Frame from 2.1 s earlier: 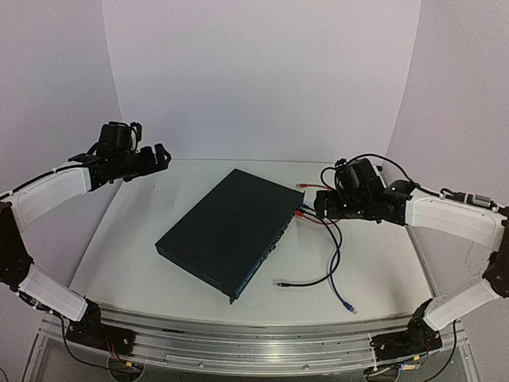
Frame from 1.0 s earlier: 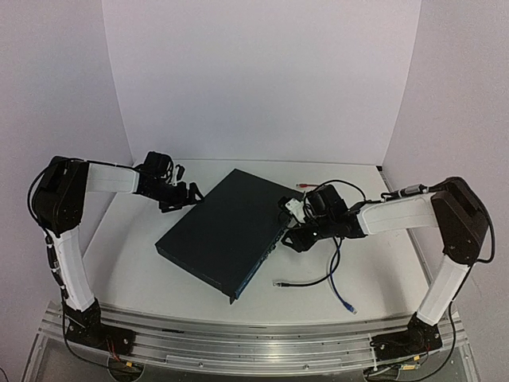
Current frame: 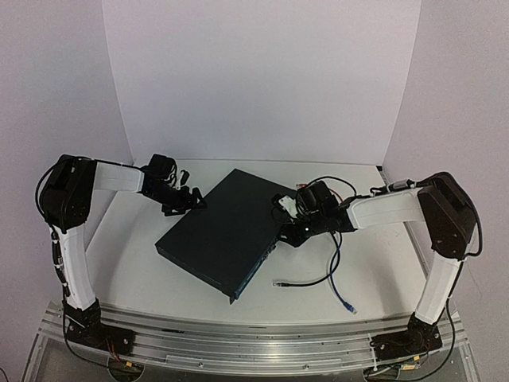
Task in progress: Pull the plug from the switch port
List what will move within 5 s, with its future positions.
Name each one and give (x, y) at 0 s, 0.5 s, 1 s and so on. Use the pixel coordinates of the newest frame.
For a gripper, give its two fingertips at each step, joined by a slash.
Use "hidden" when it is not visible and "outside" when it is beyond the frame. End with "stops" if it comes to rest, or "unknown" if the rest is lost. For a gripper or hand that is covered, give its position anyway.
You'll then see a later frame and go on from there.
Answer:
robot's left gripper: (185, 211)/(205, 206) (185, 211)/(205, 206) (186, 211)/(206, 206) (187, 213)/(207, 208) (191, 217)/(209, 212) (193, 216)/(211, 212) (193, 216)/(211, 212) (194, 216)/(211, 212) (194, 215)/(211, 211) stops
robot's right gripper: (278, 237)/(282, 234) (277, 243)/(282, 239) (276, 241)/(281, 237) (276, 242)/(280, 238) (276, 242)/(280, 238) (276, 243)/(280, 240) (277, 242)/(279, 239) (278, 240)/(279, 239) (278, 241)/(279, 240) (279, 242)/(280, 241) (282, 248)/(286, 243)

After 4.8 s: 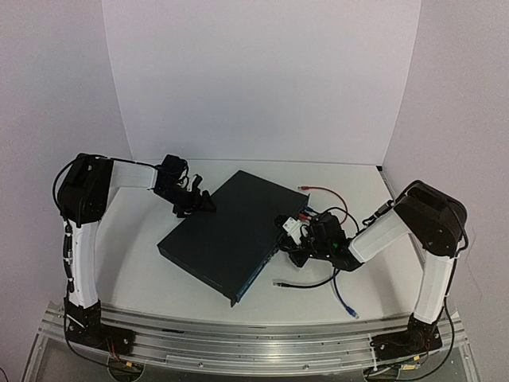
robot's right gripper: (281, 244)/(282, 243) (285, 249)/(294, 238) (287, 231)/(308, 234) (286, 241)/(301, 249) (283, 243)/(297, 252) (282, 241)/(295, 250) stops

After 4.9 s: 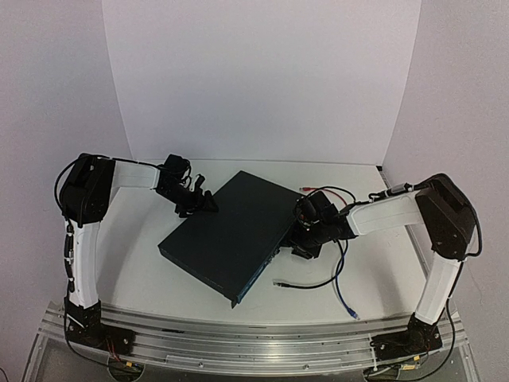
small silver transceiver plug: (282, 243) (282, 243) (282, 243) (282, 243) (282, 243) (282, 243) (282, 243) (282, 243) (288, 248) (302, 246) hidden
robot's right gripper: (282, 244)/(293, 250) (287, 246)/(296, 253) (288, 248)/(298, 251) (281, 245)/(288, 240) (281, 247)/(286, 242) (279, 247)/(284, 242) (281, 246)/(283, 244) (283, 246)/(284, 245) (292, 250)/(293, 249) (309, 250)/(310, 249) (363, 228)/(365, 228)

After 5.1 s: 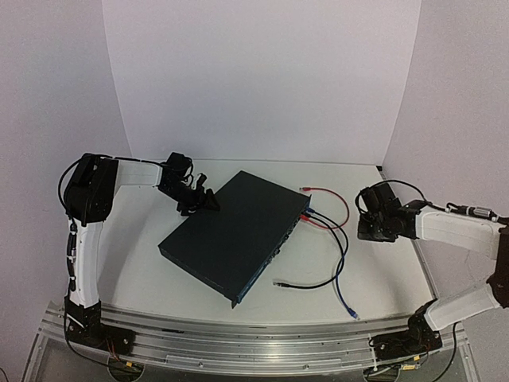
robot's right gripper: (367, 230)/(368, 230) (364, 253)/(376, 256) (320, 238)/(335, 233) (289, 241)/(295, 235) (284, 241)/(288, 236) (286, 238)/(287, 237) (287, 238)/(288, 237) (294, 248)/(296, 245) (292, 243)/(300, 238) (290, 225)/(301, 232) (289, 236)/(297, 243)

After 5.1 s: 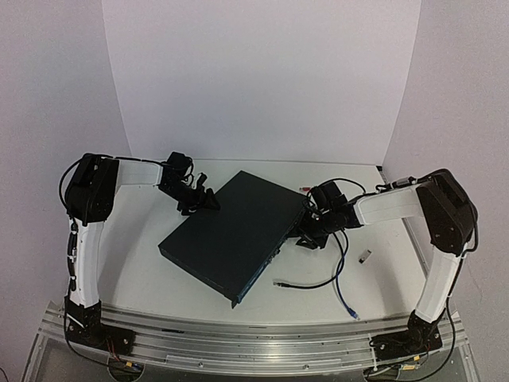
small silver transceiver plug: (286, 237) (286, 237) (286, 237) (286, 237) (286, 237) (286, 237) (286, 237) (286, 237) (286, 237) (287, 239) (299, 245)
robot's right gripper: (288, 236)/(296, 242) (287, 236)/(294, 241) (287, 236)/(293, 241) (293, 245)/(298, 249) (294, 238)/(301, 240) (288, 236)/(294, 230) (287, 241)/(293, 234) (284, 241)/(289, 236) (286, 239)/(286, 238) (288, 240)/(288, 238) (302, 248)/(303, 247)

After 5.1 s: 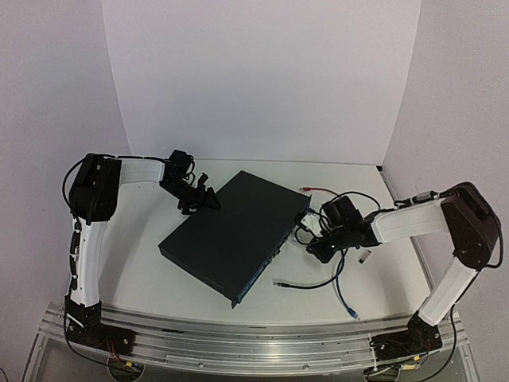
small silver transceiver plug: (302, 247) hidden hidden (383, 266) stops
robot's left gripper: (203, 214)/(219, 209) (203, 214)/(219, 209) (203, 214)/(219, 208) (203, 213)/(220, 208) (205, 200)/(225, 196) (212, 194)/(230, 191) (216, 194)/(233, 192) stops
robot's right gripper: (308, 248)/(309, 247) (347, 223)/(349, 223) (385, 257)/(386, 257) (374, 263)/(392, 271) (333, 229)/(354, 232) (299, 220)/(311, 217) (300, 229)/(307, 222) (296, 229)/(302, 223) (296, 227)/(300, 222) (295, 225)/(298, 221) (295, 224)/(296, 223)

